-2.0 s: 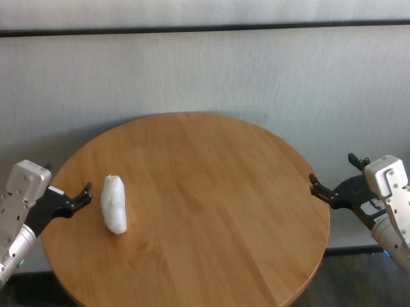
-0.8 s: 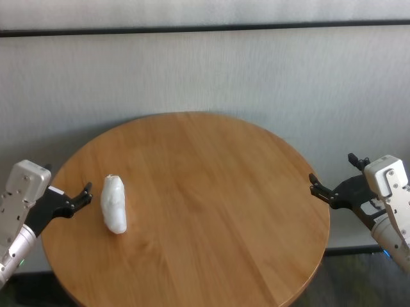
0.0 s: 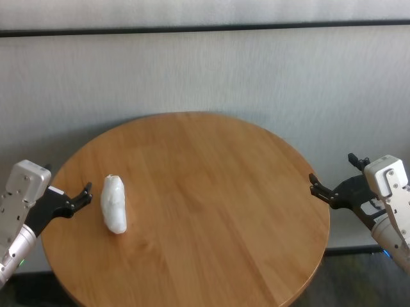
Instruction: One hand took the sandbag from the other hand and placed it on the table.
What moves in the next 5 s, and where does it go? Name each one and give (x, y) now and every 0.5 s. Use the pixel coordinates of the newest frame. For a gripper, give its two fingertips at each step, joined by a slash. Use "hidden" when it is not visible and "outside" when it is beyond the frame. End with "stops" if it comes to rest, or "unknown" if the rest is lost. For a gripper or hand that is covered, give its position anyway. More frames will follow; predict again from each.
robot's left gripper: (52, 158)/(88, 177) (52, 158)/(88, 177) (54, 167)/(91, 185) (65, 187)/(101, 200) (78, 195)/(114, 204) (88, 192)/(125, 201) (97, 195)/(134, 204) (99, 200)/(136, 208) (98, 200)/(134, 207) (99, 196)/(135, 203) (97, 198)/(132, 206)

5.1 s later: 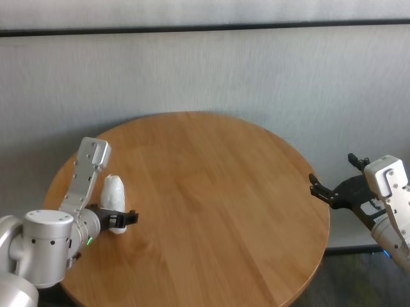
white sandbag: (113, 204) (113, 204) (113, 204) (116, 204) (119, 203) (120, 201) (150, 174) (192, 144) (207, 135) (221, 134) (225, 134)
robot's left gripper: (96, 199)/(131, 206) (97, 199)/(132, 205) (98, 197)/(133, 204) (101, 198)/(131, 204) (105, 199)/(126, 203) (109, 193)/(127, 197) (134, 162)/(149, 166) (176, 134)/(189, 140) (196, 129)/(210, 136) (207, 126)/(221, 134) (211, 127)/(225, 134)

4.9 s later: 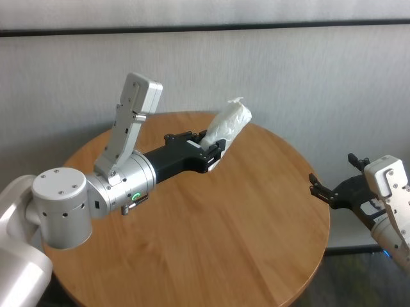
robot's right gripper: (310, 177)/(345, 159) (304, 168)/(339, 151) (293, 148)/(326, 136) (280, 134)/(302, 137) (265, 127)/(280, 137) (248, 122)/(262, 134) (234, 116)/(248, 128) (223, 110)/(237, 123) (217, 108)/(232, 122) (215, 109)/(229, 123) (215, 110)/(228, 123)

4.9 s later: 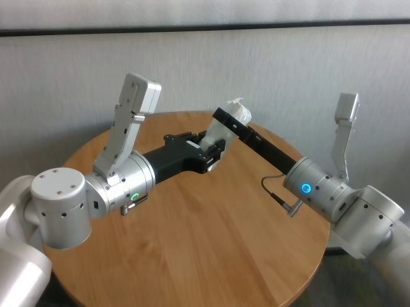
white sandbag: (225, 134) (225, 134) (225, 134) (225, 134) (225, 134) (224, 135) (225, 134) (227, 129) (249, 125) (278, 127) (292, 134)
robot's left gripper: (211, 127)/(224, 135) (211, 127)/(224, 135) (211, 127)/(224, 135) (211, 127)/(224, 135) (211, 127)/(224, 135) (209, 126)/(227, 136) (202, 123)/(230, 138) (167, 119)/(202, 130) (136, 116)/(173, 123) (128, 112)/(167, 118) (124, 106)/(163, 111)
robot's right gripper: (215, 110)/(228, 123) (216, 110)/(227, 121) (218, 111)/(226, 119) (218, 111)/(227, 119) (219, 111)/(227, 119) (218, 112)/(226, 120) (218, 113)/(227, 120) (228, 111)/(237, 118) (251, 109)/(262, 115) (276, 112)/(288, 116) (289, 120)/(303, 121)

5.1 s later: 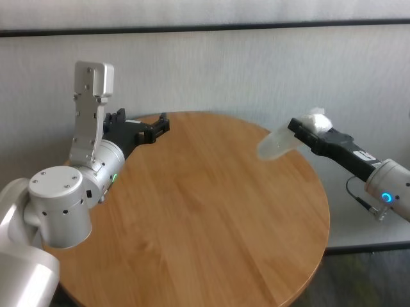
white sandbag: (294, 135) (296, 146) (300, 160) (297, 170) (284, 181) (282, 181) (281, 183) (282, 183) (286, 179) (291, 175) (297, 171)
robot's left gripper: (123, 105)/(162, 109) (124, 102)/(164, 107) (129, 105)/(168, 109) (132, 108)/(170, 112) (130, 110)/(168, 114) stops
robot's right gripper: (290, 122)/(304, 122) (291, 134)/(306, 132) (291, 148)/(307, 145) (287, 161)/(303, 157) (275, 171)/(291, 166) (271, 173)/(287, 167) (269, 173)/(288, 166) (267, 175)/(291, 165) (267, 174)/(293, 164) (266, 161)/(294, 148) (255, 141)/(283, 123)

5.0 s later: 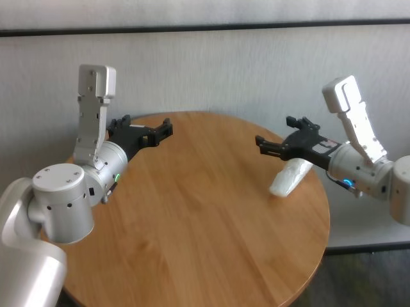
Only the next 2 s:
white sandbag: (297, 171) (292, 177) (286, 174) stops
robot's right gripper: (255, 141)/(283, 123) (236, 130)/(266, 109) (212, 122)/(243, 100) (192, 113)/(224, 92) (186, 114)/(218, 92)

